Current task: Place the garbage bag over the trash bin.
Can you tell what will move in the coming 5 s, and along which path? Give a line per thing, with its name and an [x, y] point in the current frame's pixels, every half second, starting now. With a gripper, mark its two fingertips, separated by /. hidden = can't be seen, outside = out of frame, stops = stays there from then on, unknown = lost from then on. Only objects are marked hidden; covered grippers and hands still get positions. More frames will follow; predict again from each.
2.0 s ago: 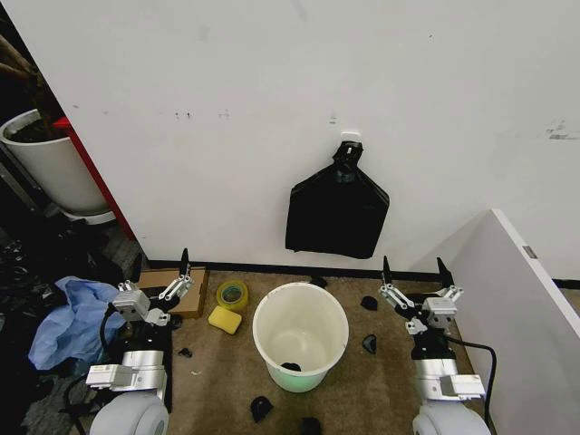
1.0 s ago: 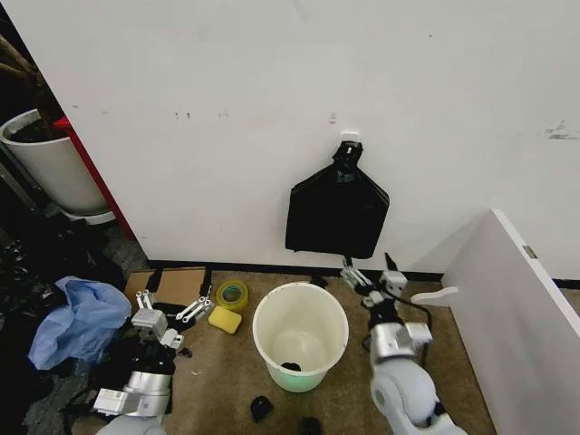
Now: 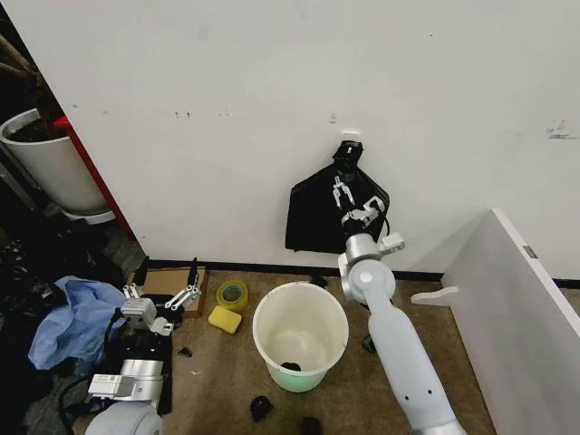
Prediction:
black garbage bag: [336, 210] [336, 210] [341, 208] [339, 209] [338, 211] [339, 213] [339, 216] [340, 218] [339, 224] [347, 224] [349, 224]
robot's left gripper: [149, 260]/[194, 262] [147, 263]/[191, 263] [148, 263]/[192, 263] [152, 262]/[195, 262] [151, 259]/[193, 259] [151, 258]/[193, 258] [150, 256]/[192, 255] [149, 255]/[192, 254] [150, 245]/[192, 245] [153, 238]/[195, 239] [152, 238]/[194, 238]
robot's right gripper: [346, 191]/[336, 171] [342, 183]/[334, 169] [352, 181]/[344, 168] [352, 175]/[350, 173] [349, 189]/[348, 189] [344, 211]/[344, 211] [344, 235]/[344, 235] [339, 260]/[338, 260] [334, 292]/[334, 292] [349, 298]/[349, 298] [349, 298]/[348, 298]

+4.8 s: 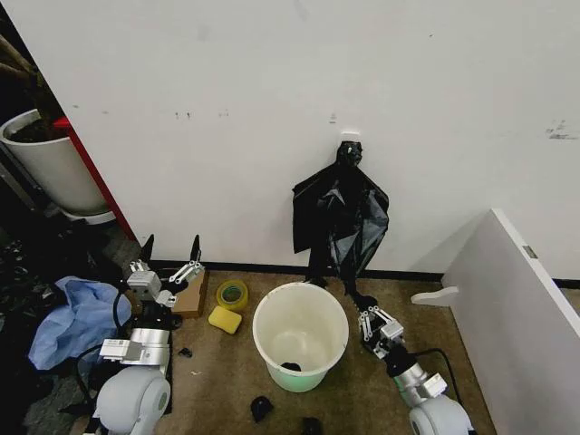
black garbage bag: [349, 224] [350, 225] [338, 217] [335, 217] [336, 217] [336, 217] [336, 217] [336, 217] [332, 217] stops
robot's left gripper: [154, 238]/[196, 239] [150, 241]/[193, 241] [149, 243]/[191, 242] [145, 241]/[187, 240] [148, 242]/[188, 242] [150, 244]/[190, 243] [151, 243]/[191, 242] [176, 234]/[214, 241] [259, 222]/[286, 246] [283, 216]/[301, 243] [303, 223]/[312, 237]
robot's right gripper: [352, 292]/[352, 292] [351, 299]/[351, 299] [357, 287]/[344, 296] [356, 255]/[326, 261] [353, 244]/[325, 245] [344, 241]/[322, 241] [334, 242]/[330, 242] [336, 239]/[336, 239] [322, 237]/[322, 237] stops

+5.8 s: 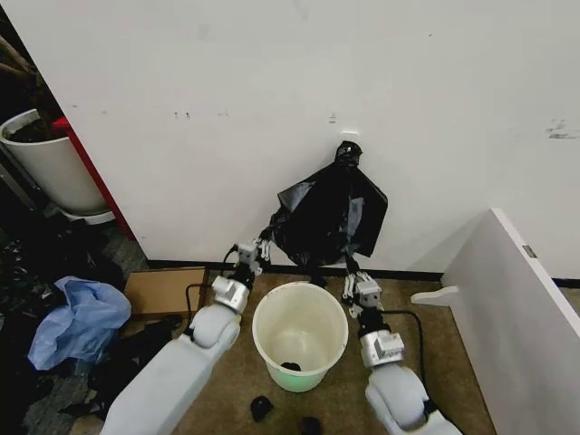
black garbage bag: [324, 220] [319, 244] [333, 256] [331, 276] [316, 276] [315, 276] [315, 289] [314, 292] stops
robot's left gripper: [271, 227]/[271, 227] [254, 237]/[254, 237] [266, 234]/[266, 234] [269, 247]/[269, 247] [267, 241]/[267, 241] [267, 231]/[268, 231] [272, 252]/[272, 252] [275, 275]/[275, 275] [277, 290]/[277, 290] [279, 281]/[279, 281] [283, 292]/[283, 292]
robot's right gripper: [347, 256]/[347, 256] [363, 275]/[363, 275] [373, 260]/[373, 260] [358, 275]/[357, 275] [331, 277]/[331, 277] [320, 278]/[320, 278] [326, 276]/[326, 276] [333, 289]/[333, 289] [333, 288]/[333, 288] [343, 282]/[342, 282] [342, 287]/[342, 287]

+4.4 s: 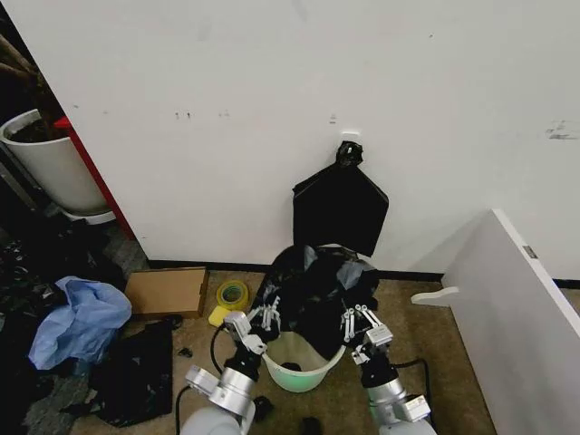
black garbage bag: [314, 295] [314, 295] [313, 301] [311, 309] [308, 315] [308, 313] [295, 334] [291, 344] [291, 347] stops
robot's left gripper: [281, 288]/[281, 288] [281, 287]/[281, 287] [285, 298]/[285, 298] [269, 302]/[269, 302] [256, 318]/[256, 318] [255, 316]/[255, 316] [244, 340]/[244, 340] [241, 347]/[241, 347] [239, 354]/[239, 354] [240, 354]/[240, 354] [236, 369]/[236, 369]
robot's right gripper: [340, 285]/[340, 285] [345, 284]/[345, 284] [340, 288]/[340, 289] [336, 300]/[335, 300] [338, 303]/[338, 303] [335, 311]/[335, 311] [339, 350]/[338, 350] [342, 357]/[342, 357] [337, 357]/[337, 357] [345, 351]/[345, 351] [354, 370]/[354, 370]

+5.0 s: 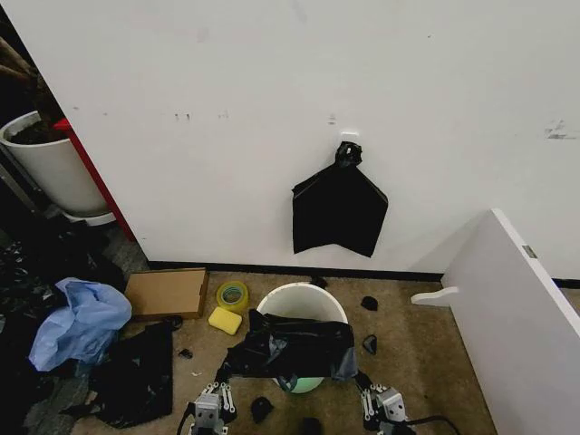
black garbage bag: [294, 349] [300, 348] [305, 346] [307, 357] [304, 354] [302, 347] [295, 349] [297, 352] stops
robot's left gripper: [236, 369]/[236, 369] [235, 371]/[235, 371] [240, 366]/[240, 366] [240, 376]/[240, 376] [229, 367]/[229, 367] [228, 354]/[228, 354] [221, 355]/[227, 354] [195, 363]/[225, 358] [211, 355]/[249, 362] [233, 361]/[265, 383] [229, 349]/[247, 390]
robot's right gripper: [354, 370]/[354, 370] [359, 364]/[358, 364] [374, 361]/[374, 361] [377, 382]/[377, 382] [374, 369]/[374, 369] [369, 361]/[369, 361] [366, 370]/[361, 374] [384, 362]/[365, 387] [379, 337]/[351, 370] [374, 290]/[341, 309] [355, 295]/[324, 319]

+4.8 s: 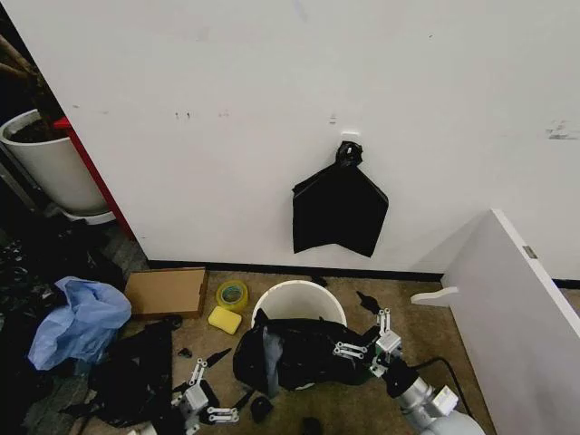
black garbage bag: [299, 353] [296, 353] [296, 353] [295, 354] [295, 354] [295, 354] [298, 339] [303, 355] [311, 354] [316, 349] [312, 348]
white and green trash bin: [298, 334] [298, 334] [298, 334] [298, 334] [298, 334] [298, 334] [300, 328] [301, 332] [305, 333] [312, 334] [320, 337]
robot's left gripper: [231, 354]/[255, 390] [231, 332]/[243, 376] [223, 333]/[225, 378] [224, 339]/[226, 387] [191, 296]/[201, 335] [201, 283]/[226, 312] [194, 288]/[221, 317] [202, 290]/[228, 318] [195, 295]/[223, 322] [197, 295]/[225, 321] [207, 292]/[235, 316]
robot's right gripper: [354, 295]/[323, 319] [349, 301]/[320, 329] [348, 304]/[320, 334] [325, 326]/[302, 368] [328, 278]/[299, 305] [326, 274]/[302, 289] [316, 280]/[297, 298] [319, 276]/[300, 296] [316, 280]/[307, 293] [319, 290]/[317, 294] [347, 295]/[347, 295]

